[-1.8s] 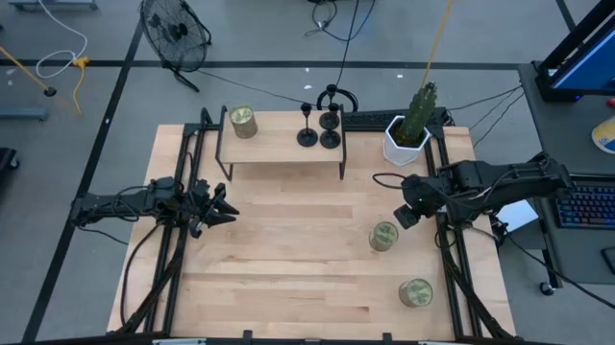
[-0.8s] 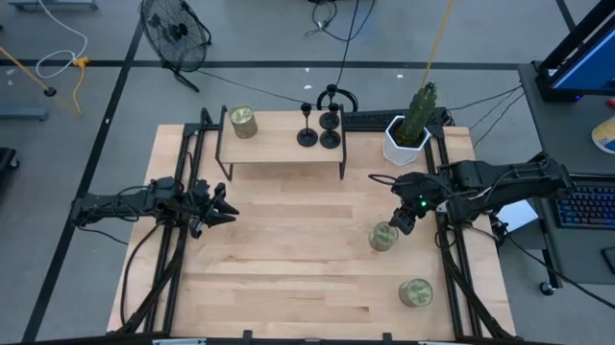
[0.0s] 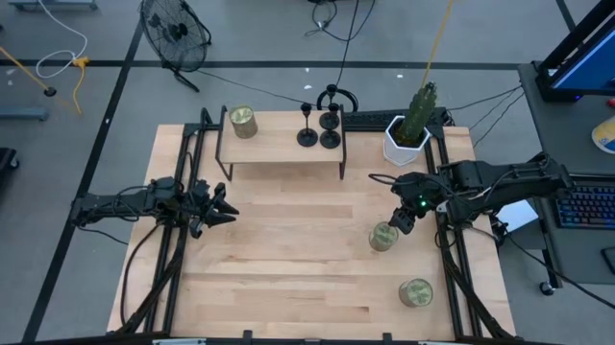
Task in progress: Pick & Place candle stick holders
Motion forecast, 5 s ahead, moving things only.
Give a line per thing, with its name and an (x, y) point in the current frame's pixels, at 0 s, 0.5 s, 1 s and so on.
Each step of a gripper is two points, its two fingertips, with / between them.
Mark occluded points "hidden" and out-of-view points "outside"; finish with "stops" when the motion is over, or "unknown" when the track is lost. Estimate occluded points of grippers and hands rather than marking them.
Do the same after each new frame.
robot's right gripper: (388, 224)/(394, 217) (390, 227)/(395, 220) (387, 227)/(393, 220) (387, 227)/(393, 220) (398, 228)/(407, 223) (392, 231)/(402, 227) (387, 234)/(396, 230) (389, 233)/(395, 231) (392, 231)/(392, 230) (392, 229)/(392, 229) (389, 225)/(389, 225)

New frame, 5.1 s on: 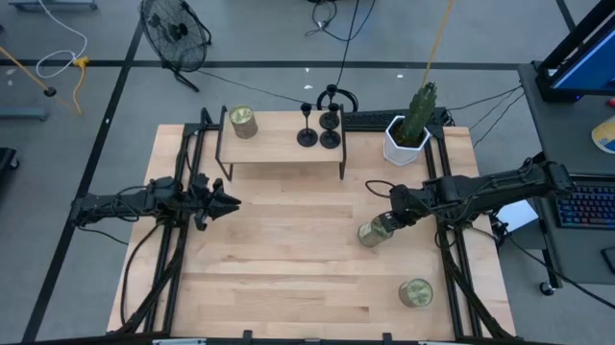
green glass candle jar: (375, 231) (373, 231) (366, 228) (359, 225) (351, 222) (337, 213) (323, 205) (322, 201) (322, 200) (319, 201) (316, 202)
robot's left gripper: (241, 203)/(238, 208) (241, 203)/(238, 208) (240, 202)/(238, 207) (239, 200)/(236, 205) (237, 196)/(234, 199) (237, 194)/(234, 197) (238, 188)/(235, 191) (239, 185)/(236, 187) (263, 186)/(263, 189) (287, 200)/(288, 203) (299, 203)/(301, 206)
robot's right gripper: (388, 225)/(388, 225) (386, 225)/(386, 225) (378, 223)/(378, 223) (375, 217)/(375, 217) (363, 214)/(363, 214) (345, 201)/(345, 201) (336, 194)/(336, 194) (334, 188)/(334, 188) (333, 189)/(333, 189) (329, 190)/(329, 190) (328, 189)/(328, 189)

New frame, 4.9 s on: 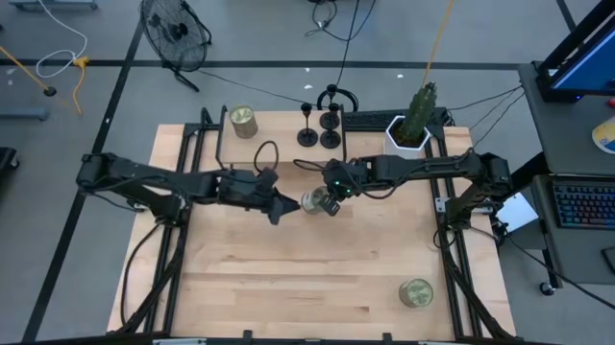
green glass candle jar: (316, 201) (317, 205) (316, 212) stops
robot's left gripper: (298, 203)/(300, 206) (302, 205)/(305, 210) (305, 210)/(306, 219) (294, 213)/(297, 220) (296, 213)/(299, 219) (293, 208)/(298, 216) (292, 202)/(302, 222) (300, 213)/(304, 236) (301, 207)/(305, 230) (310, 203)/(313, 227) (311, 201)/(315, 225)
robot's right gripper: (328, 189)/(328, 189) (326, 193)/(326, 193) (324, 198)/(324, 198) (323, 200)/(323, 200) (323, 199)/(323, 199) (323, 199)/(323, 199) (323, 199)/(323, 199) (324, 199)/(324, 199) (325, 201)/(325, 201) (324, 201)/(324, 201) (318, 202)/(318, 202)

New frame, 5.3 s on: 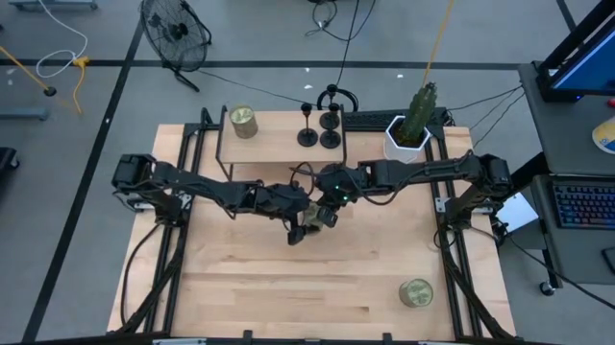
green glass candle jar: (312, 217) (312, 219) (311, 220) (308, 221) (303, 220) (274, 188) (245, 157) (232, 137) (244, 137) (261, 137) (268, 136)
robot's left gripper: (317, 205)/(319, 228) (320, 211)/(322, 234) (319, 209)/(323, 230) (319, 208)/(323, 228) (309, 212)/(314, 232) (290, 193)/(300, 212) (248, 148)/(266, 163) (222, 126)/(245, 134) (236, 130)/(258, 135) (256, 128)/(276, 136) (262, 121)/(282, 129)

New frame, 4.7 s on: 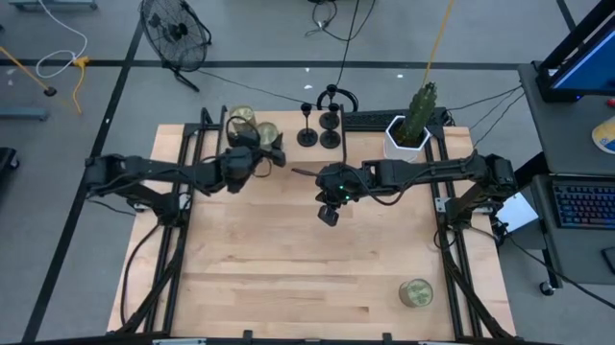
robot's left gripper: (260, 125)/(281, 132) (260, 121)/(281, 129) (262, 121)/(283, 130) (261, 118)/(283, 126) (261, 116)/(283, 124) (260, 107)/(283, 116) (253, 98)/(277, 108) (255, 118)/(276, 133) (262, 143)/(279, 157) (265, 147)/(273, 152) (268, 143)/(273, 146)

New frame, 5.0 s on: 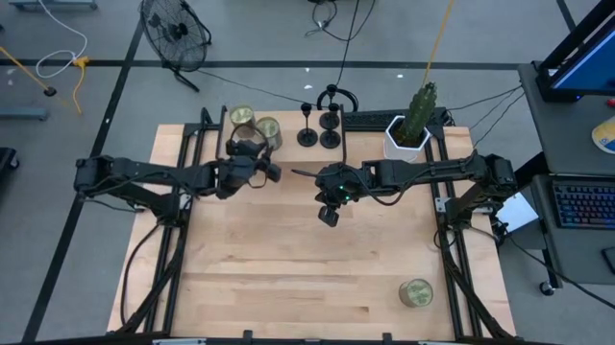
robot's left gripper: (268, 143)/(273, 146) (266, 137)/(272, 140) (263, 131)/(269, 134) (268, 133)/(274, 136) (262, 158)/(266, 162) (261, 194)/(264, 199) (267, 205)/(270, 210) (272, 205)/(275, 211) (272, 202)/(276, 210) stops
robot's right gripper: (316, 198)/(316, 198) (316, 198)/(316, 198) (316, 198)/(316, 198) (317, 199)/(317, 198) (333, 208)/(333, 207) (374, 230)/(374, 230) (421, 247)/(422, 246) (434, 266)/(441, 257) (428, 280)/(438, 271) (424, 284)/(433, 275) (425, 287)/(434, 279)

